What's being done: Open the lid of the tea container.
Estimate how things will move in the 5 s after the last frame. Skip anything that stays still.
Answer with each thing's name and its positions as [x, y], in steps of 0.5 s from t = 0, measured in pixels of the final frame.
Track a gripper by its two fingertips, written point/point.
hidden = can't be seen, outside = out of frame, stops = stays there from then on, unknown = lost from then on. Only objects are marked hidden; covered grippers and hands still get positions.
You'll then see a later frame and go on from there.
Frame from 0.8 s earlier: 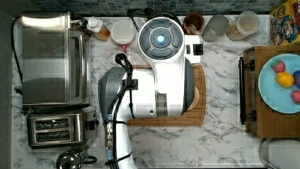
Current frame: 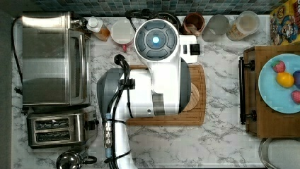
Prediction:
gripper: [167, 62]/[164, 58] [176, 80]/[173, 76] [191, 99]/[180, 85] [200, 106]/[187, 88] [198, 103]/[185, 86] [198, 106]/[187, 89] [198, 103]/[188, 86] [194, 108]/[183, 92] [194, 104]/[185, 90] [192, 100]/[187, 92] [190, 106]/[184, 99]

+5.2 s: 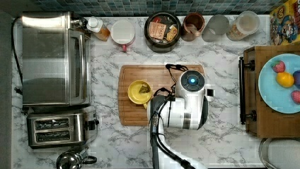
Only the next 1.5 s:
gripper: [188, 105]/[182, 98] [179, 95]/[171, 90] [175, 89]/[166, 83] [179, 87]/[169, 81]

